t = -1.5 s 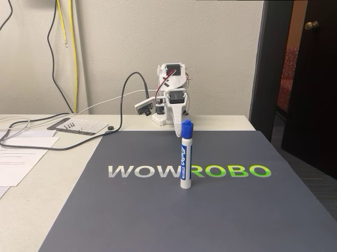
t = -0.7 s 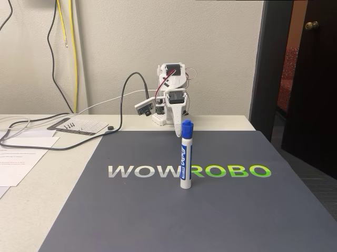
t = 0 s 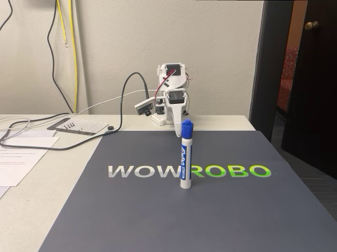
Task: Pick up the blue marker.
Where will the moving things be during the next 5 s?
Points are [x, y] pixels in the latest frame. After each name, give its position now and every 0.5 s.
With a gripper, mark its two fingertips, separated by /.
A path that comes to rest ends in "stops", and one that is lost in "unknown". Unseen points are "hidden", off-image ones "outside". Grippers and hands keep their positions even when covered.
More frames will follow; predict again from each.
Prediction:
gripper: [179, 136]/[179, 135] [179, 136]/[179, 135] [179, 134]/[179, 134] [176, 129]/[177, 129] [173, 116]/[173, 116] [170, 116]/[174, 115] [172, 121]/[188, 117] [179, 131]/[204, 126] [182, 136]/[208, 131] [176, 142]/[203, 138] [171, 152]/[201, 149]

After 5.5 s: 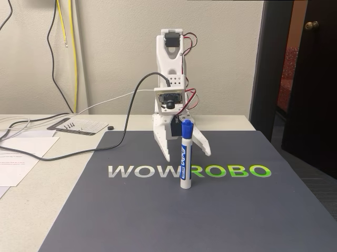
blue marker: [186, 154] [186, 154] [186, 154] [181, 152] [180, 127] [176, 101] [174, 81] [180, 87] [178, 106] [178, 103] [178, 101]
gripper: [172, 162]/[202, 159] [178, 166]/[204, 163] [181, 167]/[193, 165] [182, 167]/[186, 167] [179, 140]/[184, 139] [173, 107]/[177, 106] [175, 91]/[177, 89] [185, 98]/[185, 96] [179, 119]/[179, 118] [176, 127]/[176, 125] [179, 116]/[179, 114]

